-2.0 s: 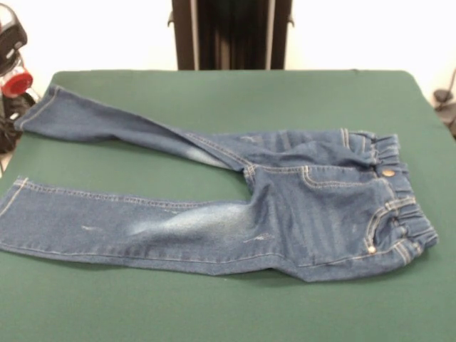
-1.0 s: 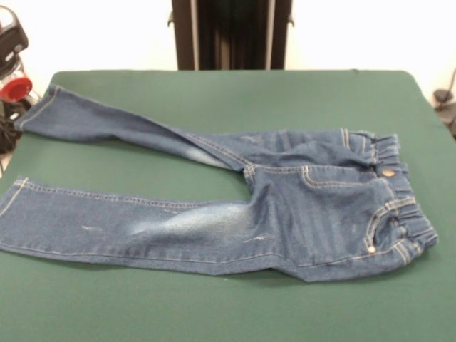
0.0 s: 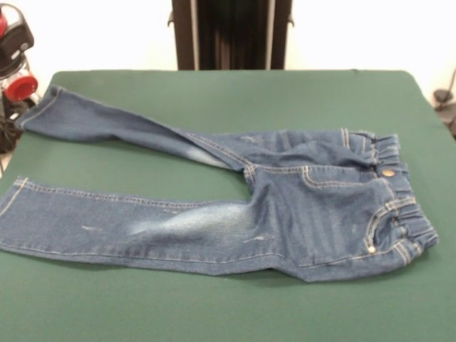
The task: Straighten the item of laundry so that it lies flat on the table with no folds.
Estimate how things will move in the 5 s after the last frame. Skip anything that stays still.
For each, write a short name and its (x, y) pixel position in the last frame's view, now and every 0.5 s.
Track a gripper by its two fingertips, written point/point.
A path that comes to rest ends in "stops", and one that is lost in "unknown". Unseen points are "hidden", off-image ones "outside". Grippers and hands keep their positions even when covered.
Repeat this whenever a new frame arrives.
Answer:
black and red gripper: (34, 108)/(19, 102) (40, 102)/(25, 95) (42, 99)/(26, 91) (44, 95)/(28, 86) (39, 92)/(23, 80) (35, 90)/(18, 78) (34, 92)/(17, 79) (36, 94)/(19, 81) (38, 96)/(21, 83) (37, 99)/(20, 85) (37, 104)/(20, 88)

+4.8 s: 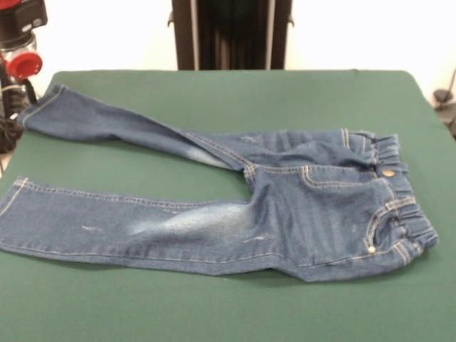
black and red gripper: (34, 103)/(18, 88) (41, 104)/(24, 89) (50, 105)/(34, 89) (59, 106)/(44, 90) (62, 108)/(48, 93) (61, 110)/(48, 95) (60, 110)/(47, 97) (59, 108)/(49, 97) (59, 105)/(53, 98) (60, 104)/(56, 99) (64, 100)/(61, 96)

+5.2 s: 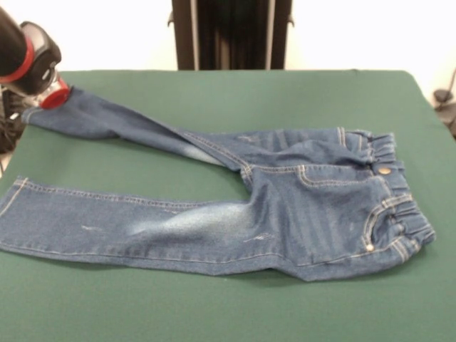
black and red gripper: (67, 98)/(64, 94) (66, 96)/(63, 93) (43, 107)/(38, 98) (13, 128)/(7, 115) outside outside outside outside outside (16, 110)/(3, 100) (29, 101)/(12, 92)

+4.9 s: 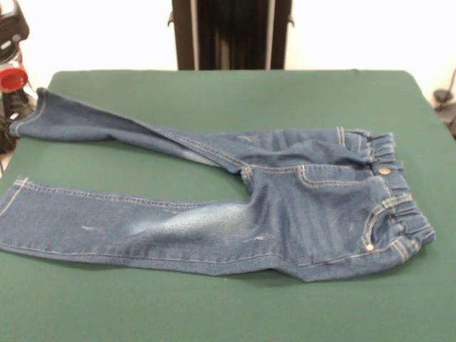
black and red gripper: (27, 102)/(11, 93) (33, 101)/(15, 93) (32, 112)/(16, 102) (34, 113)/(17, 103) (32, 115)/(16, 104) (20, 121)/(8, 108) (15, 125)/(5, 110) (19, 123)/(9, 108) (29, 119)/(20, 107) (41, 118)/(34, 110) (45, 115)/(39, 110)

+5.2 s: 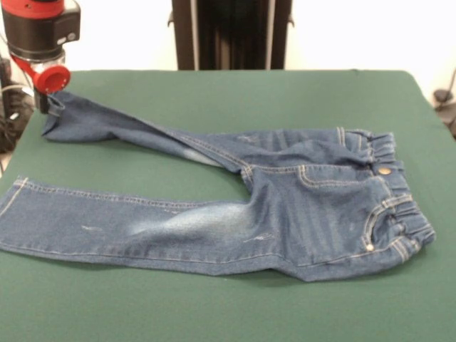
black and red gripper: (45, 113)/(38, 108) (49, 113)/(43, 108) (58, 112)/(46, 101) (63, 112)/(47, 93) (61, 114)/(45, 95) (71, 116)/(56, 97) (90, 109)/(75, 92) (99, 111)/(85, 94) (104, 114)/(91, 97) stops

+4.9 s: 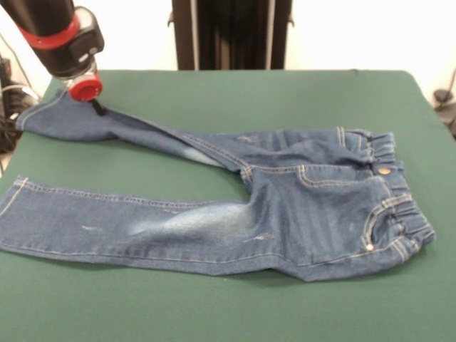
black and red gripper: (103, 114)/(92, 97) (102, 114)/(96, 98) (102, 114)/(98, 98) (103, 114)/(95, 98) (103, 114)/(100, 106) (103, 114)/(105, 110) (103, 114)/(105, 110) (102, 114)/(104, 110) (101, 114)/(103, 110) (96, 115)/(99, 110) (86, 118)/(88, 113)

